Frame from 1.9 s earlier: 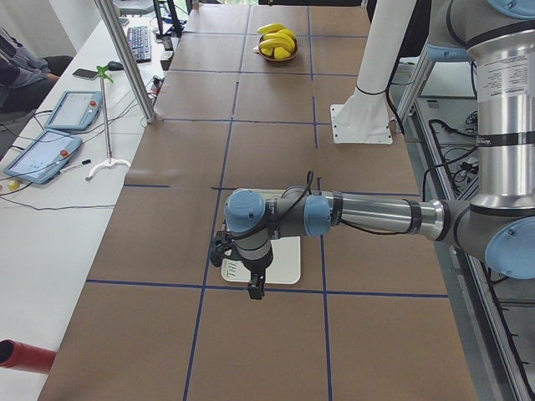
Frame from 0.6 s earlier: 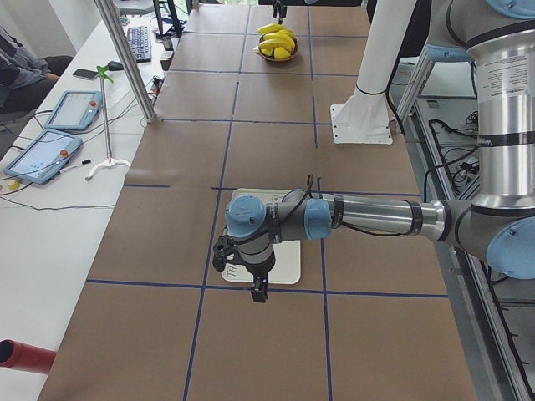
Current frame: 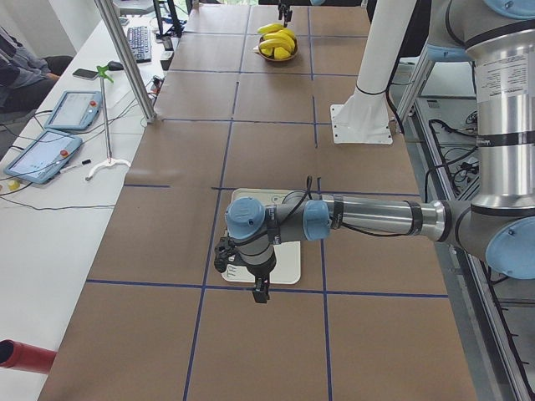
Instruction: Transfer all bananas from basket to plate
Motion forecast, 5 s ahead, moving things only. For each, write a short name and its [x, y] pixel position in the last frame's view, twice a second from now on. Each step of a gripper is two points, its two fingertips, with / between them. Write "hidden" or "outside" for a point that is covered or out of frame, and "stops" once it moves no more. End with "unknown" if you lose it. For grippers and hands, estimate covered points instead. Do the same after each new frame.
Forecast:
bright yellow banana: [272, 28] [272, 28] [271, 27] [271, 26] [269, 23] [264, 12] [259, 6] [251, 20] [248, 35] [251, 49] hidden
robot's left gripper: [266, 297]/[270, 267] [266, 298]/[271, 268] [266, 298]/[271, 268] [267, 298]/[271, 268] [266, 295]/[271, 266] [256, 276]/[265, 250] [231, 251]/[244, 227] [222, 232]/[238, 210] [229, 199]/[240, 177] [241, 149]/[244, 127] [245, 118]/[246, 96]
robot's right gripper: [285, 30]/[280, 23] [284, 34]/[279, 27] [283, 36]/[279, 30] [282, 36]/[280, 33] [280, 32]/[278, 29] [278, 23]/[276, 20] [268, 13]/[267, 10] [259, 25]/[257, 23] [259, 46]/[258, 44] [261, 60]/[261, 59] [269, 75]/[268, 74]

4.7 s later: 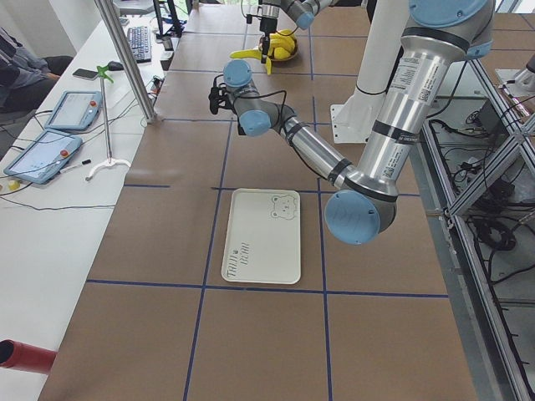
bright yellow banana: [252, 55] hidden hidden hidden hidden hidden [269, 88] [267, 100] [265, 112] [263, 139] [260, 193]
robot's left gripper: [244, 133]/[245, 111] [249, 108]/[250, 86] [250, 95]/[250, 72] [255, 89]/[254, 67] [261, 89]/[260, 69] [262, 86]/[261, 72] [261, 84]/[261, 77] [261, 87]/[260, 79] [258, 112]/[257, 105] [254, 150]/[251, 143] [246, 204]/[243, 197]
robot's right gripper: [264, 66]/[264, 65] [274, 82]/[274, 82] [281, 92]/[280, 91] [282, 94]/[281, 94] [282, 93]/[281, 93] [283, 94]/[282, 94] [283, 93]/[282, 93] [284, 88]/[282, 88] [276, 79]/[275, 79] [267, 75]/[266, 71] [261, 61]/[260, 54]

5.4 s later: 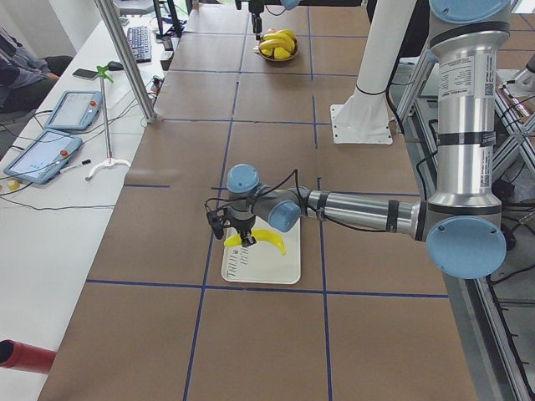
bright yellow banana: [257, 238] [258, 255] [257, 267] stops
robot's left gripper: [245, 243]/[241, 236] [246, 268]/[243, 260] [246, 271]/[241, 259] [244, 245]/[237, 222] [242, 235]/[237, 212] [242, 235]/[237, 212] [243, 235]/[237, 212] [243, 237]/[237, 214] [244, 238]/[238, 215] [244, 238]/[238, 214] [242, 233]/[237, 210]
robot's right gripper: [259, 44]/[256, 38] [260, 36]/[256, 29] [261, 35]/[257, 27] [264, 35]/[260, 26] [271, 44]/[267, 35] [278, 47]/[274, 39] [282, 49]/[278, 42] [283, 51]/[279, 44] [282, 51]/[280, 46] [281, 50]/[280, 46] [279, 41]/[277, 37]

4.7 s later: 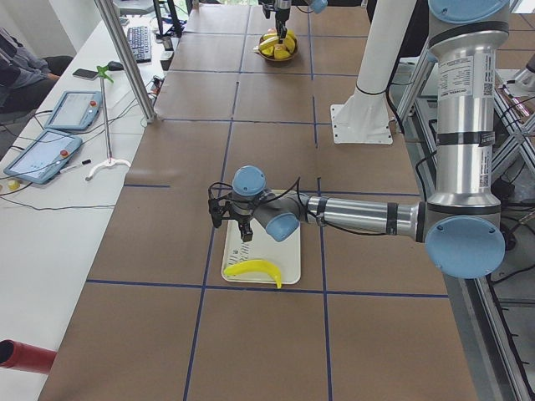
darker yellow banana: [277, 42] [272, 37] [270, 39] [272, 51] [274, 64] [278, 76] [283, 84] [283, 85] [283, 86] [283, 87] [280, 94]
robot's left gripper: [243, 237]/[238, 214] [240, 227]/[236, 203] [235, 203]/[235, 179] [234, 163]/[232, 139] [246, 124]/[241, 101] [254, 104]/[249, 82] [268, 96]/[261, 75] [273, 96]/[266, 76] [273, 93]/[268, 79] [270, 90]/[267, 83] [268, 94]/[265, 87]
robot's right gripper: [280, 47]/[279, 43] [277, 37]/[275, 34] [272, 43]/[270, 41] [271, 59]/[271, 58] [278, 72]/[278, 71] [285, 84]/[285, 84] [287, 89]/[286, 89] [288, 90]/[287, 89] [288, 90]/[287, 90] [289, 89]/[287, 88] [288, 84]/[286, 84]

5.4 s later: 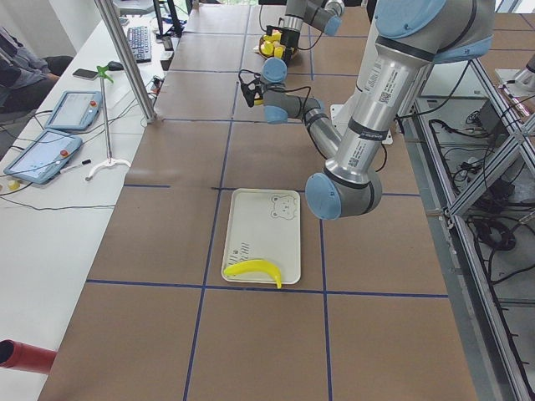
darker yellow banana: [277, 100] [275, 129] [274, 157] [271, 184] [265, 209] [260, 235] [257, 249] stops
robot's left gripper: [265, 107]/[262, 100] [263, 138]/[260, 132] [259, 184]/[254, 178] [248, 219]/[243, 213] [247, 250]/[242, 243] [246, 257]/[239, 248] [246, 239]/[234, 218] [244, 209]/[234, 186] [251, 200]/[242, 177] stops
robot's right gripper: [282, 79]/[281, 78] [275, 75]/[272, 69] [268, 63]/[265, 56] [269, 54]/[265, 47] [269, 53]/[265, 46] [269, 51]/[265, 45] [270, 48]/[266, 41] [278, 41]/[273, 34] [285, 35]/[282, 27] [287, 33]/[287, 25] [288, 40]/[289, 31]

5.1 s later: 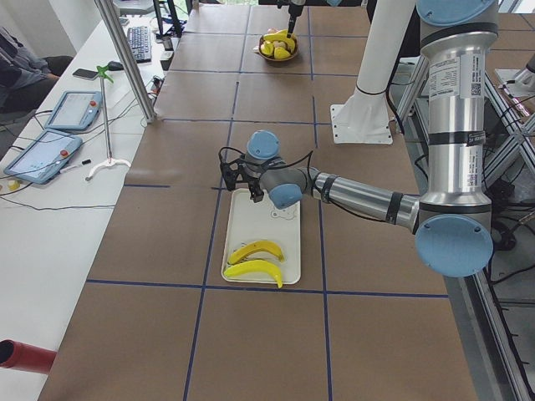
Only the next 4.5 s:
yellow banana: [279, 38] [279, 38] [278, 37] [278, 37] [275, 32] [272, 26] [262, 29] [257, 37] [263, 54] [267, 65]
robot's left gripper: [253, 198]/[244, 175] [253, 198]/[245, 175] [254, 198]/[246, 176] [254, 198]/[246, 175] [254, 197]/[246, 175] [254, 197]/[247, 175] [252, 188]/[245, 166] [247, 162]/[243, 140] [250, 139]/[245, 117] [252, 114]/[246, 92]
robot's right gripper: [289, 42]/[290, 33] [291, 47]/[292, 39] [290, 50]/[291, 42] [289, 51]/[289, 45] [288, 49]/[288, 45] [284, 39]/[284, 36] [278, 32]/[277, 29] [270, 48]/[269, 46] [275, 68]/[274, 66] [285, 84]/[284, 83]

